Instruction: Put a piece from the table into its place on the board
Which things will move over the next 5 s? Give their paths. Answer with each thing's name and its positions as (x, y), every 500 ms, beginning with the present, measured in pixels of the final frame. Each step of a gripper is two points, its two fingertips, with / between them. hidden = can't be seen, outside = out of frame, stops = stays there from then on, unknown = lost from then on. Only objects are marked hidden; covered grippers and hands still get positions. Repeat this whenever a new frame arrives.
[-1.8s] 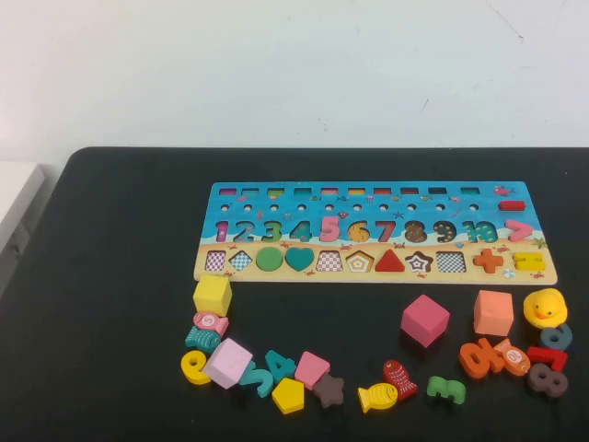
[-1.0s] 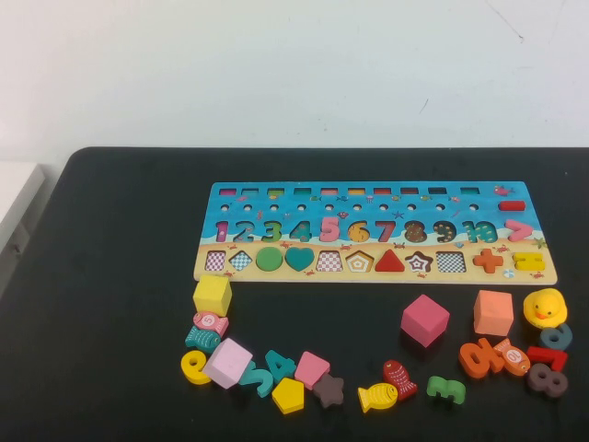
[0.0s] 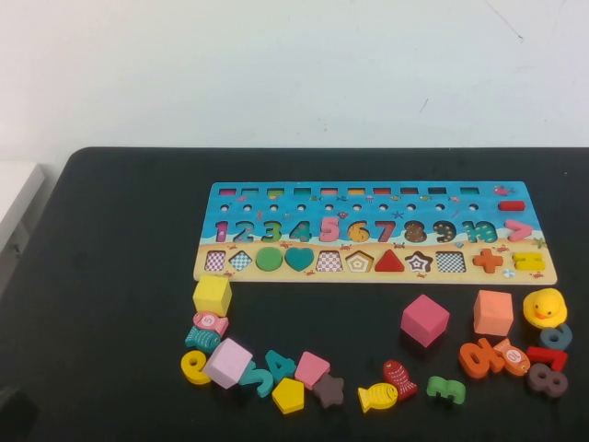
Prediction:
yellow pentagon piece: (288, 396) (288, 396) hidden hidden hidden hidden hidden hidden (309, 277) (337, 264) (357, 257)
robot's left gripper: (19, 402)/(19, 402) (147, 383)/(147, 383) (296, 431)/(296, 431) outside (279, 402)/(325, 420) (290, 404)/(329, 418) (291, 386)/(328, 403) (297, 384)/(323, 396) (297, 315)/(323, 332) (350, 241)/(373, 257) (370, 249)/(391, 263)

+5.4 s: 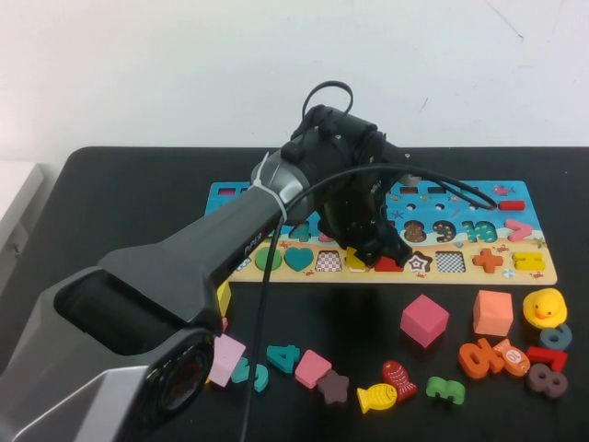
robot's left gripper: (366, 243)/(387, 256) (367, 244)/(388, 257) (362, 246)/(390, 262) (366, 230)/(392, 244) (353, 240)/(353, 240) (359, 249)/(359, 249) (361, 250)/(361, 250) (360, 191)/(360, 192) (420, 114)/(420, 114) (432, 63)/(433, 63) (413, 10)/(413, 10)

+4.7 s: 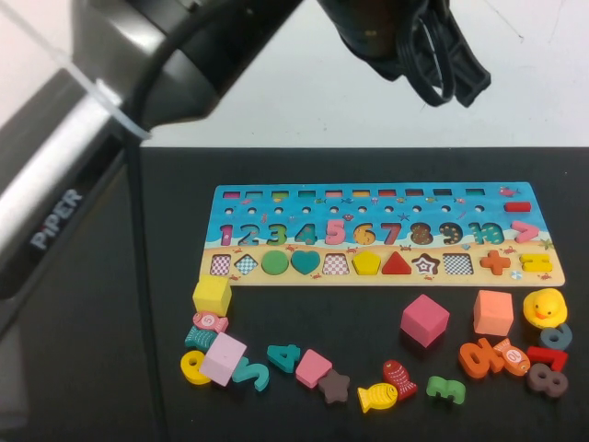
robot's left gripper: (430, 45)/(431, 45) outside outside (274, 23)/(275, 23) outside outside outside outside stops

